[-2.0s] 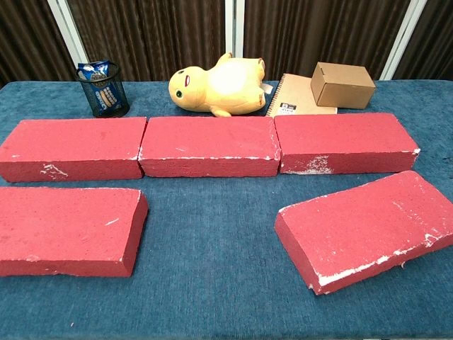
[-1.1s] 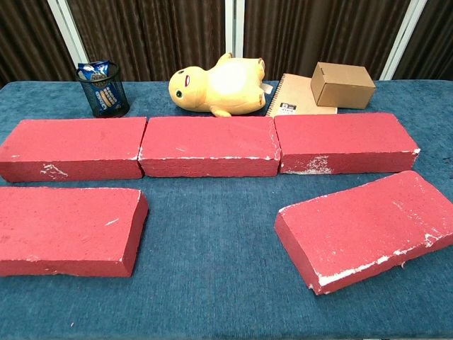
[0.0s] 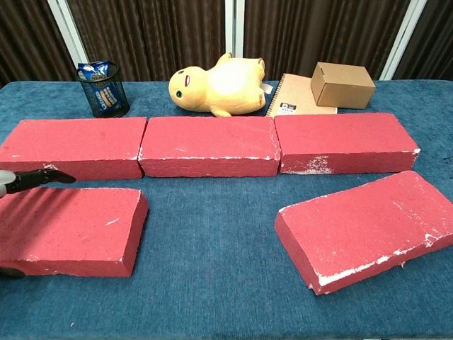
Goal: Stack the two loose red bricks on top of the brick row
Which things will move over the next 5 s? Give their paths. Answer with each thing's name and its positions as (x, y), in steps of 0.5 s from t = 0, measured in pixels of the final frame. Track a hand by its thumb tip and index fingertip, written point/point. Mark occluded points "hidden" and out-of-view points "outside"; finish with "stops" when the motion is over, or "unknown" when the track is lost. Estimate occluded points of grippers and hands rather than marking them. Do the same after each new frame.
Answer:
red foam brick: (54, 231) (54, 231) (55, 229) (53, 231) (52, 219) (49, 158) (79, 123) (106, 123) (118, 125) stops
left robot hand: (25, 274)/(75, 180) (34, 268)/(86, 182) (38, 269)/(91, 184) (36, 270)/(88, 186) (33, 258)/(84, 176) (27, 194)/(75, 113) (69, 149)/(115, 87) (105, 144)/(137, 90) (118, 145)/(148, 95) (121, 146)/(149, 96) (122, 146)/(151, 95)

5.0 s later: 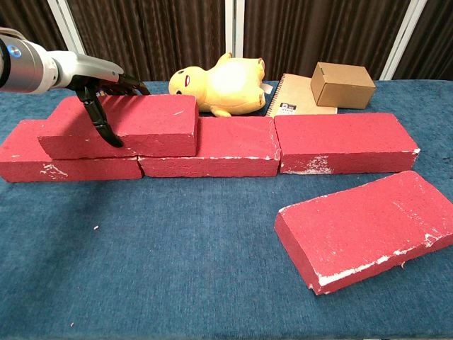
left robot hand: (122, 146)/(151, 95) (123, 147)/(151, 96) (124, 148)/(151, 97) (127, 149)/(154, 96) (127, 149)/(156, 95) (127, 150)/(156, 97) (127, 150)/(157, 97) (127, 149)/(157, 97) (111, 132)/(143, 72) (29, 101)/(64, 16) outside

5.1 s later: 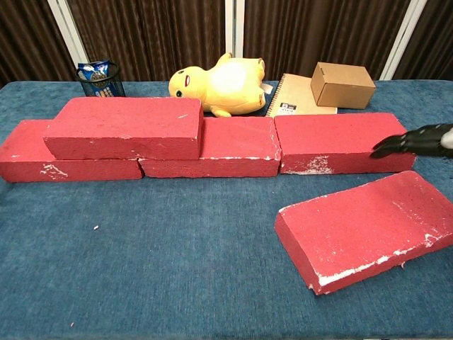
red foam brick with chipped white edge: (367, 229) (367, 229) (367, 228) (367, 225) (364, 201) (351, 127) (324, 108) (288, 121) (284, 127) stops
right robot hand: (452, 230)/(370, 156) (422, 266)/(335, 191) (403, 265)/(324, 192) (401, 262)/(325, 188) (398, 236)/(326, 159) (374, 161)/(321, 82) (335, 136)/(298, 68) (297, 145)/(260, 86) (286, 148)/(251, 91) (283, 153)/(249, 96) (280, 152)/(247, 93)

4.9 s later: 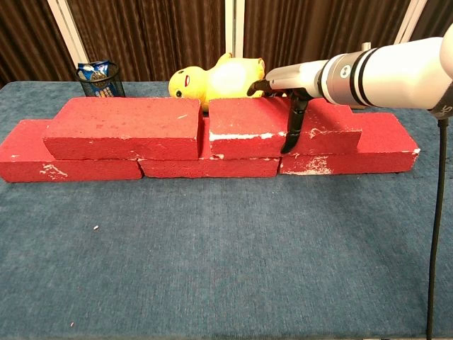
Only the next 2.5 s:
red foam brick with chipped white edge: (282, 127) (276, 125) (271, 127) stops
right robot hand: (282, 152)/(248, 94) (274, 150)/(243, 91) (270, 153)/(239, 94) (272, 151)/(239, 91) (284, 133)/(248, 67) outside

